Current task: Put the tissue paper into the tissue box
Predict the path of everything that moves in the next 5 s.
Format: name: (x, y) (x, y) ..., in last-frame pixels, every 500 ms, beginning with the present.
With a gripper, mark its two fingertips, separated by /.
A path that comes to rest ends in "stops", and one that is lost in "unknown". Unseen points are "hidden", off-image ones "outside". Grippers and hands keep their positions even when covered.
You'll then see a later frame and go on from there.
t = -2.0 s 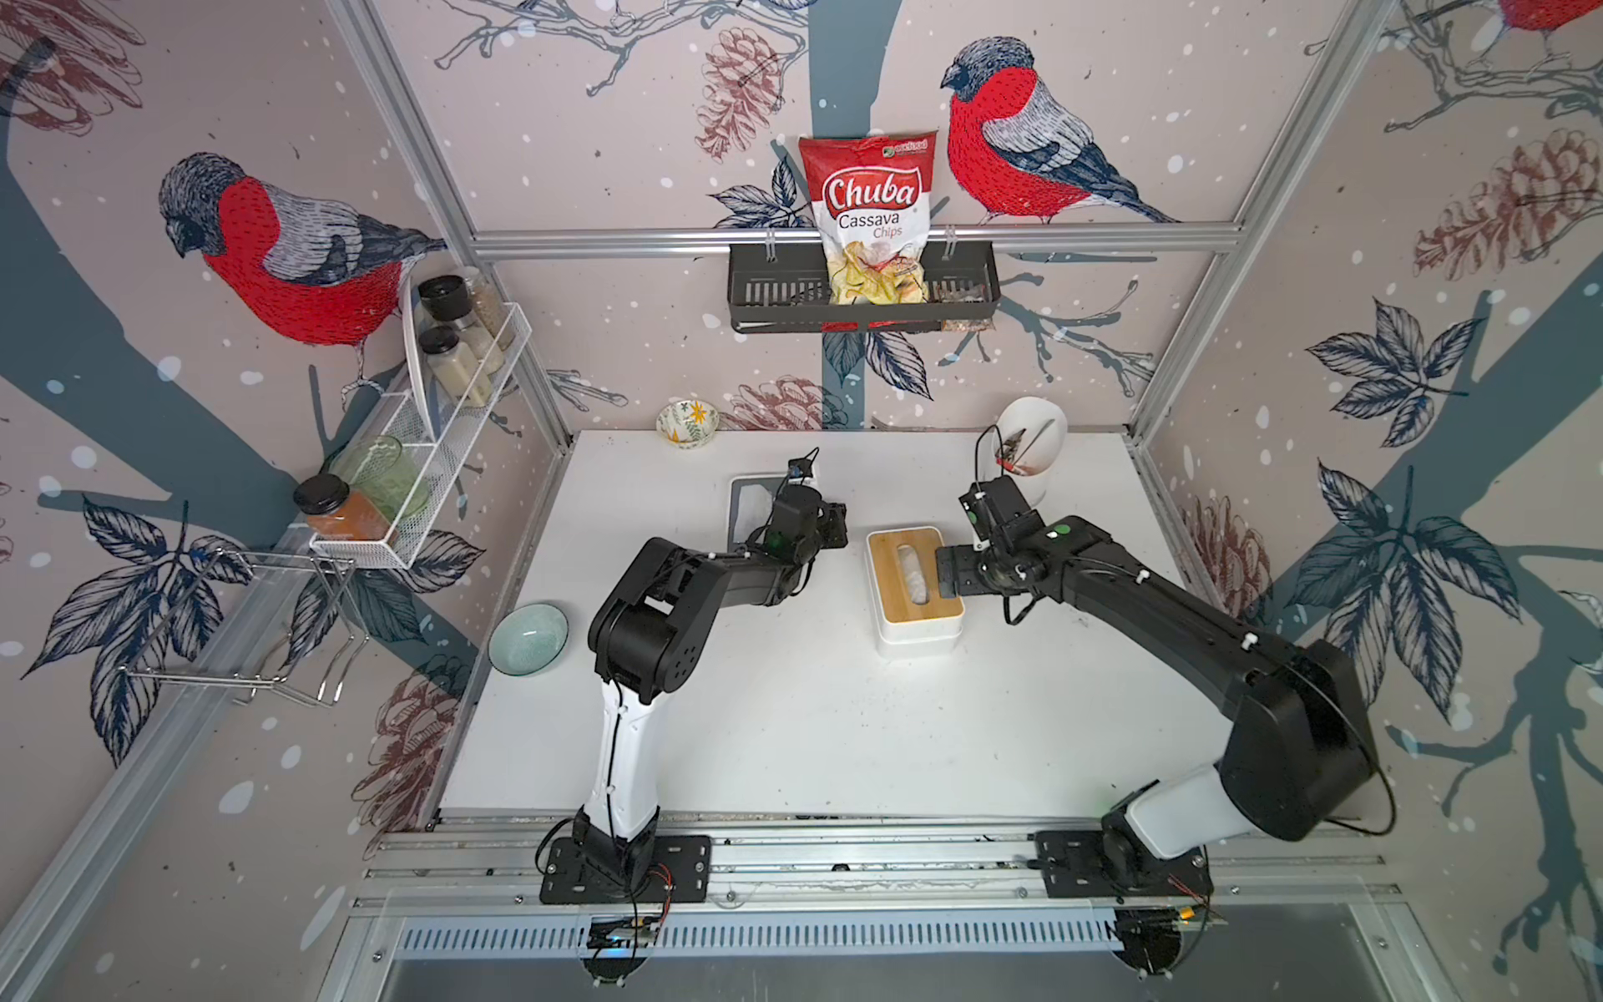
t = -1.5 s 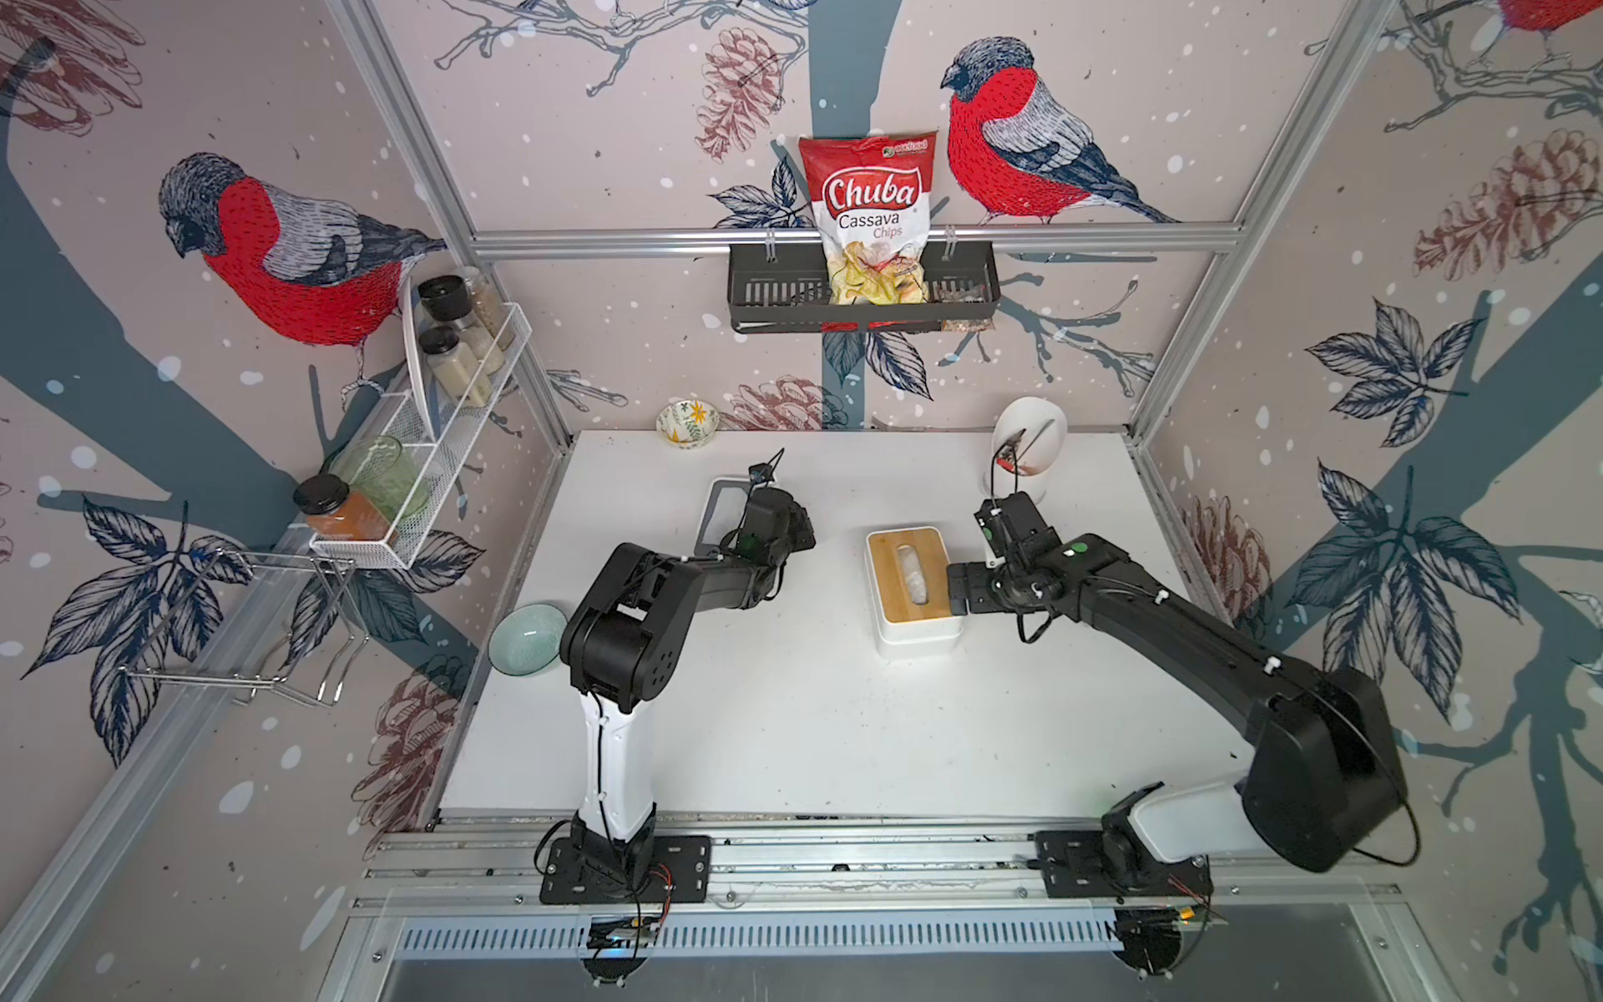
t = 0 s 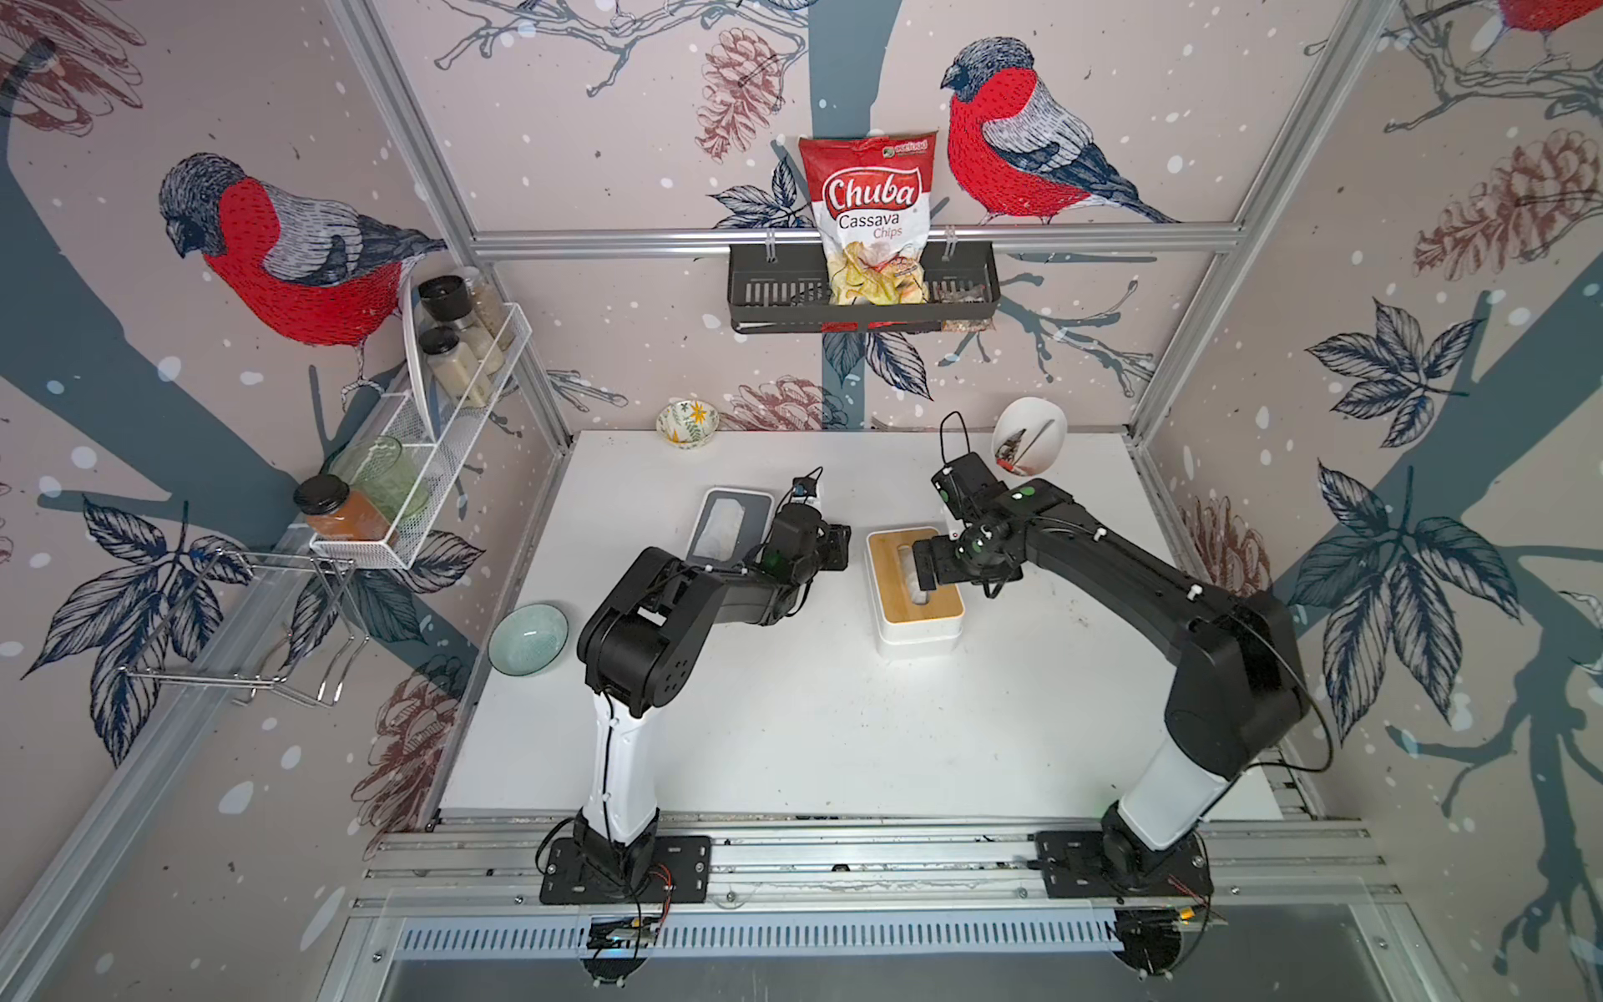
robot's right gripper: (920, 578)/(980, 572) (918, 577)/(977, 568) (916, 579)/(966, 569) (918, 583)/(948, 576) (924, 582)/(950, 575) (926, 583)/(953, 576) (925, 581)/(953, 576) (917, 578)/(944, 573) (913, 585)/(952, 579) (898, 555)/(959, 546) (916, 586)/(973, 578)

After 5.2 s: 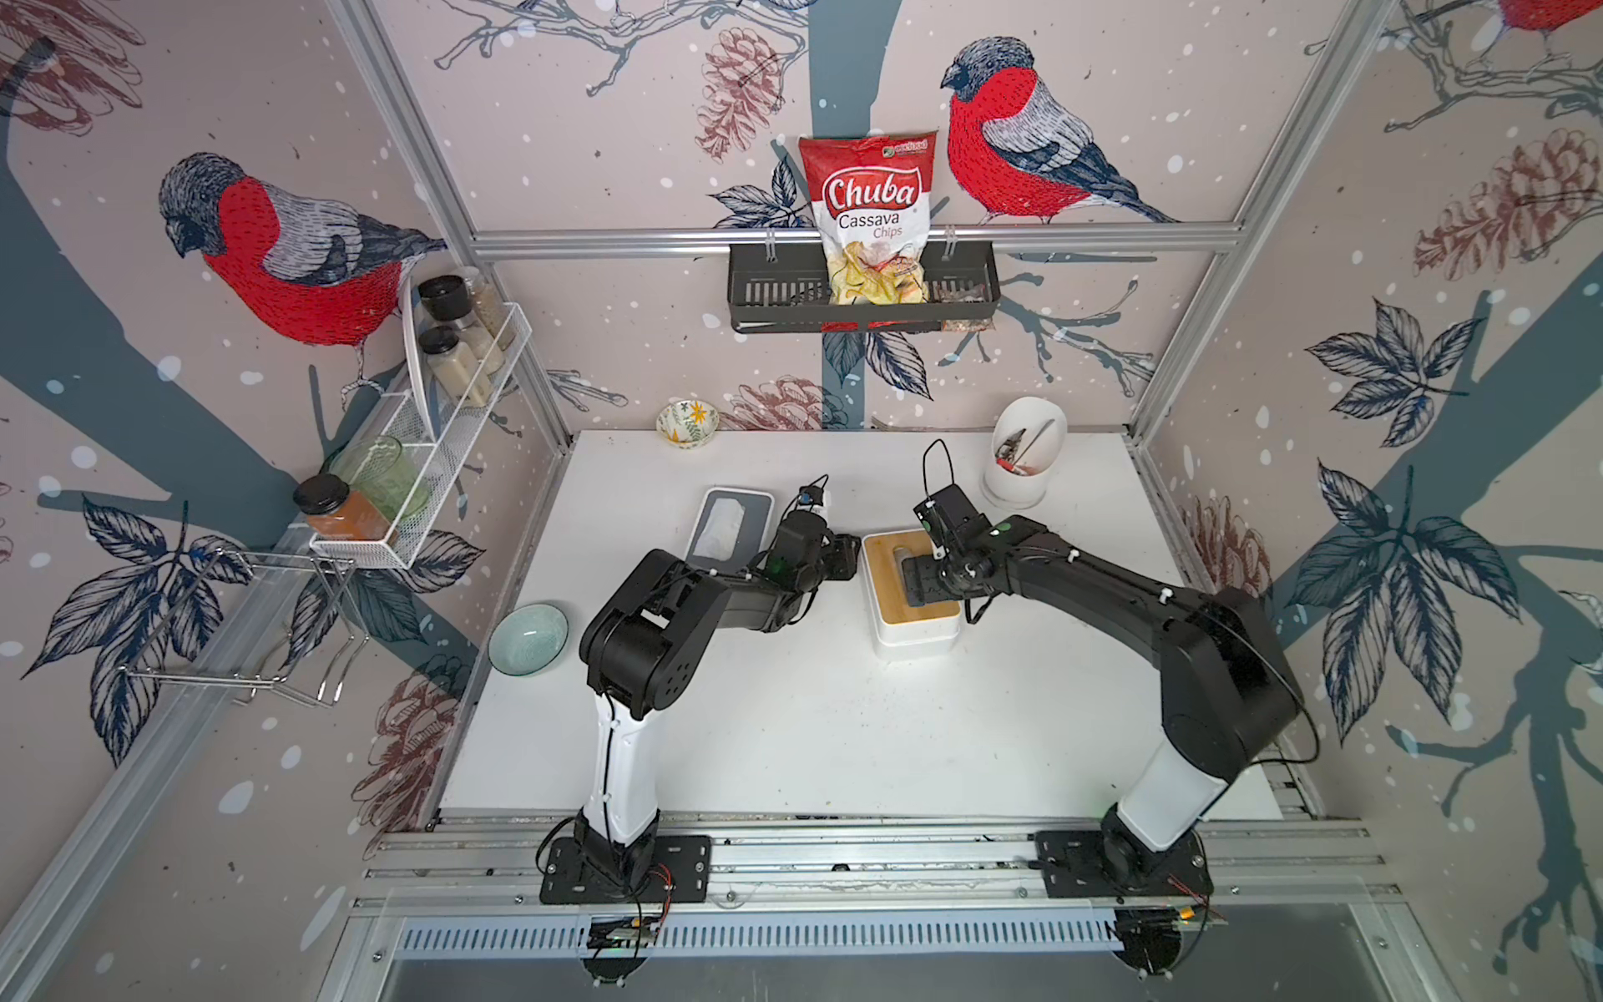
robot's right gripper: (910, 588)/(963, 581) (909, 583)/(950, 578) (920, 578)/(945, 575) (916, 574)/(944, 572) (905, 563)/(933, 562) (907, 552)/(964, 550) (909, 568)/(958, 567) (911, 567)/(943, 566) (914, 572)/(938, 571) (924, 575)/(951, 573) (937, 575)/(963, 574)

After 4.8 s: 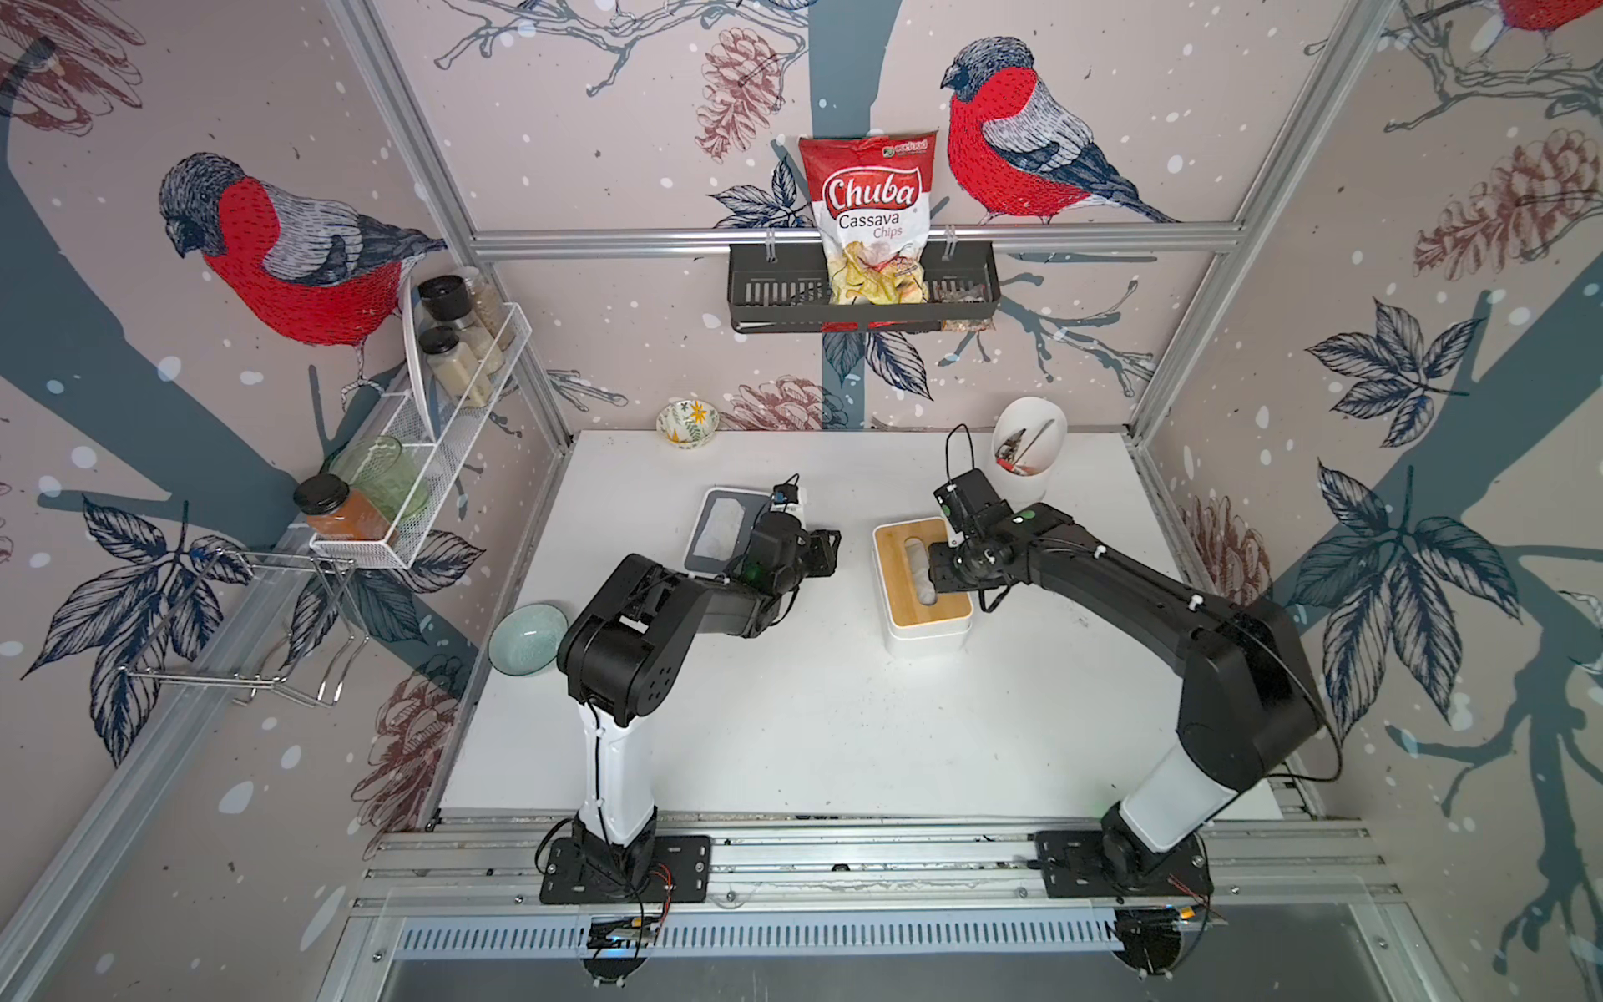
robot's left gripper: (822, 536)/(839, 535) (823, 537)/(841, 535) (830, 537)/(846, 536) (854, 537)/(870, 537) (859, 536)/(876, 537) (860, 536)/(876, 537) (851, 540)/(867, 540) (855, 539)/(872, 541) stops
robot's right gripper: (933, 576)/(960, 574) (942, 582)/(968, 581) (950, 582)/(977, 581) (952, 588)/(978, 587) (936, 583)/(962, 581) (923, 580)/(963, 577) (920, 580)/(979, 573) (927, 614)/(976, 609) (938, 575)/(991, 575) (904, 582)/(956, 574) (910, 581)/(951, 571)

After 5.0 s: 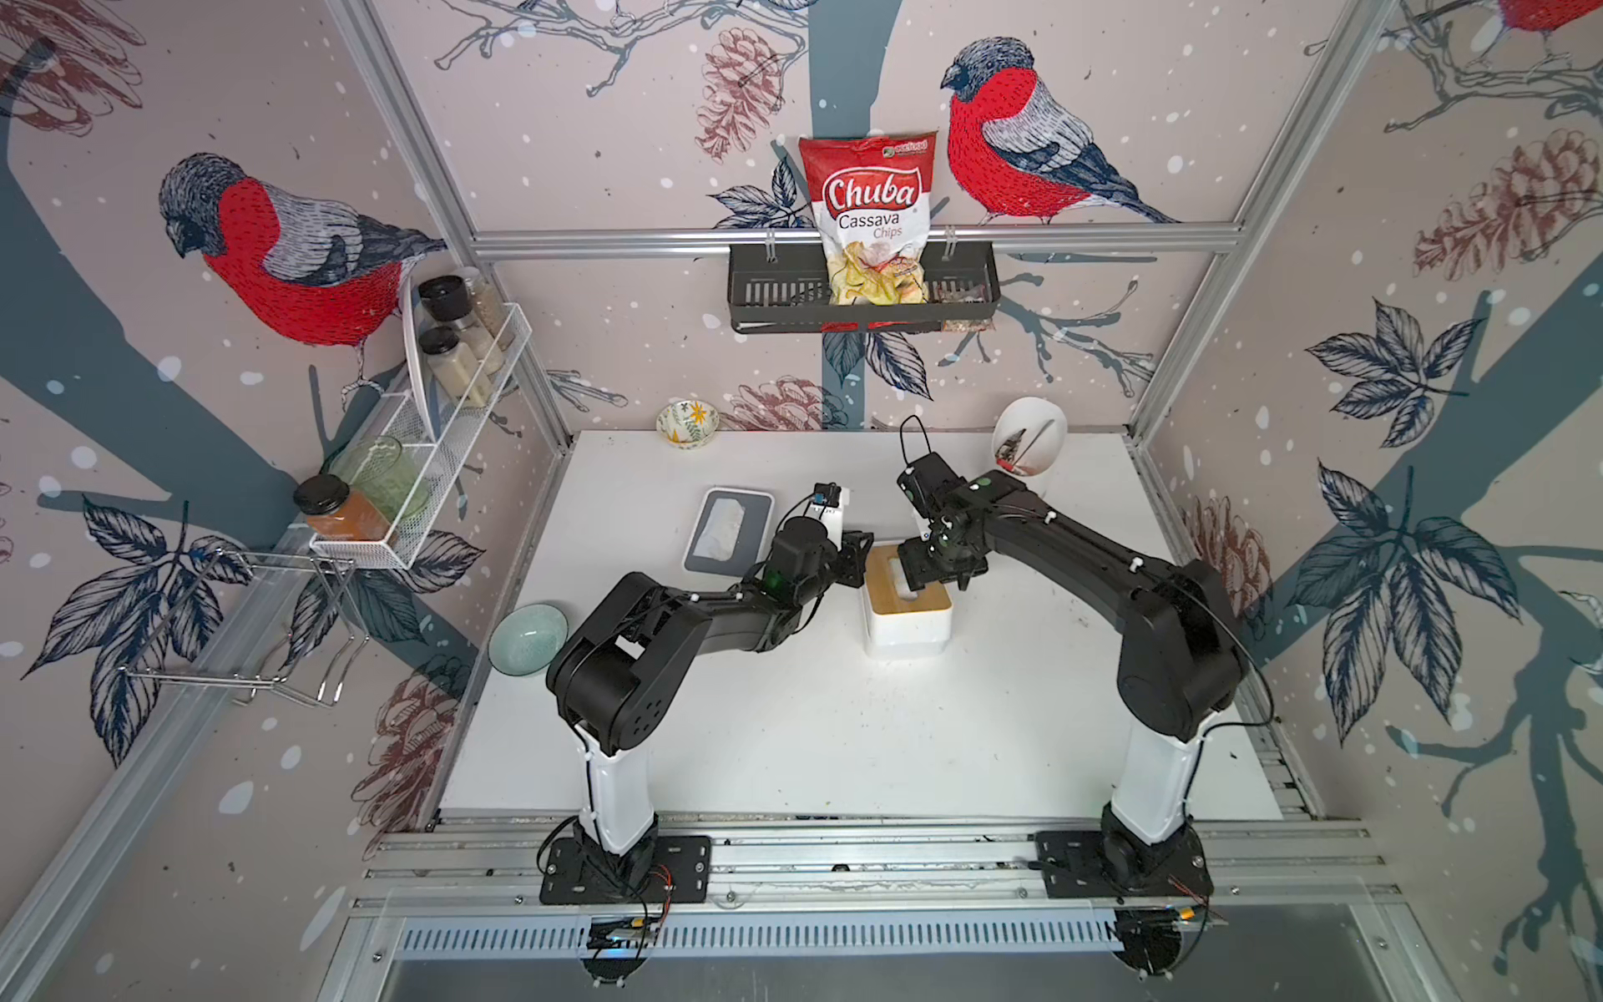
robot's left gripper: (863, 535)/(873, 537) (864, 537)/(871, 538) (864, 536)/(871, 538) (857, 537)/(869, 540) (836, 534)/(855, 536) (831, 530)/(849, 531) (828, 528)/(845, 527) (838, 532)/(854, 531) stops

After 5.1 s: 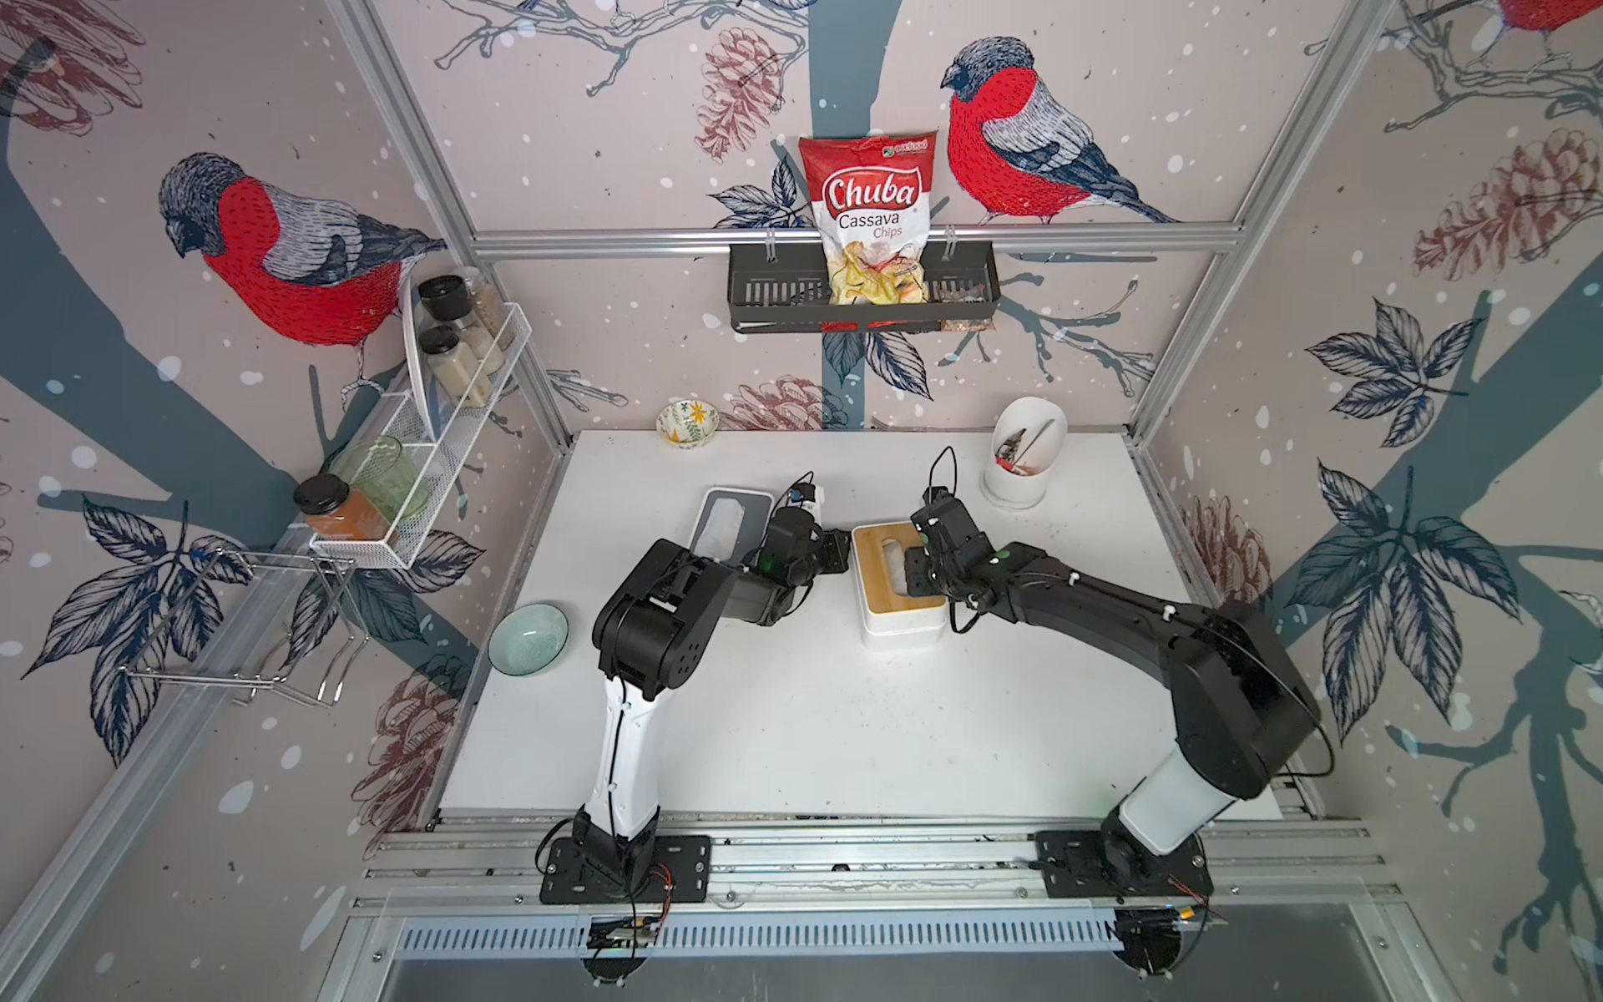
white tissue box with wooden lid: (899, 584) (899, 584) (899, 584) (899, 584) (900, 587) (899, 598) (891, 615) (889, 619) (900, 622) (914, 625) (915, 625)
white tissue paper: (897, 569) (898, 569) (899, 569) (899, 569) (899, 572) (897, 583) (893, 600) (892, 604) (902, 607) (914, 610) (915, 610)
robot's right gripper: (907, 567)/(933, 565) (885, 560)/(941, 555) (893, 544)/(955, 541) (902, 559)/(963, 554) (906, 559)/(944, 558) (911, 574)/(930, 572) (924, 594)/(963, 589) (896, 598)/(949, 593) (909, 598)/(937, 594) (910, 607)/(960, 594) (923, 608)/(949, 601)

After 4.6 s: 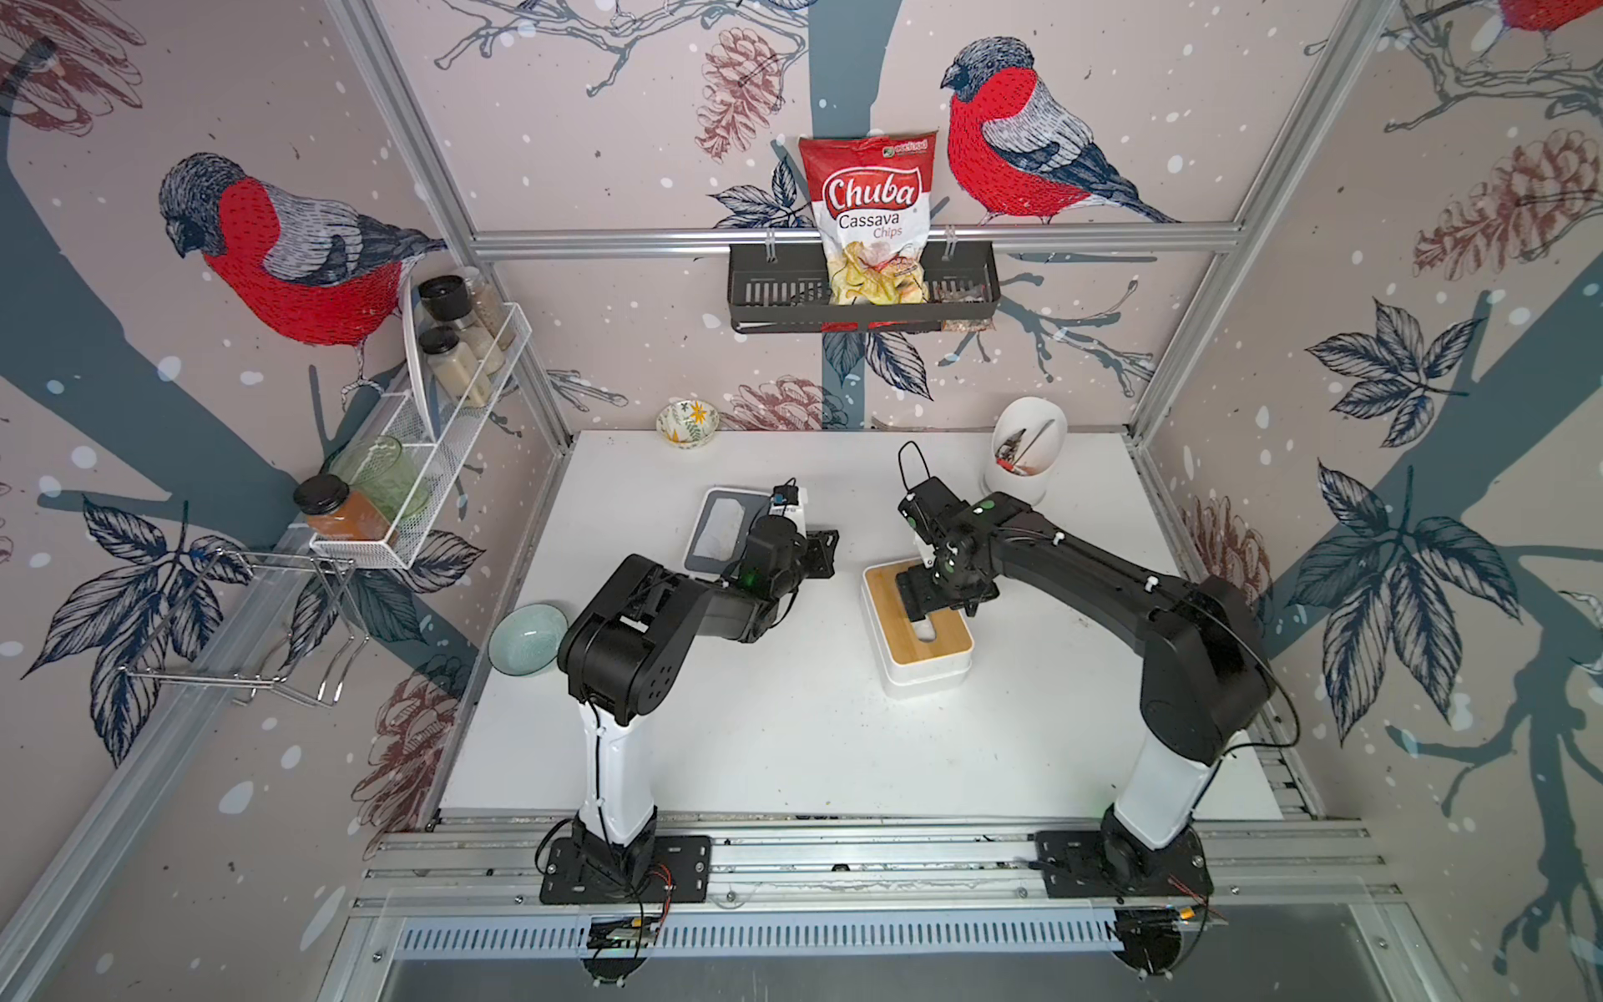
robot's left gripper: (829, 534)/(838, 534) (839, 533)/(848, 533) (850, 538)/(858, 537) (855, 538)/(864, 538) (854, 539)/(863, 538) (856, 538)/(865, 537) (844, 539)/(853, 538) (834, 535)/(843, 535) (829, 534)/(838, 533) (859, 543)/(867, 542) (883, 563)/(885, 562)
robot's right gripper: (910, 611)/(961, 598) (922, 608)/(949, 601) (919, 610)/(946, 603) (917, 611)/(945, 604) (909, 599)/(937, 592) (910, 589)/(939, 584) (901, 576)/(963, 572) (898, 593)/(949, 586) (916, 613)/(942, 608) (948, 630)/(977, 625) (944, 621)/(972, 617)

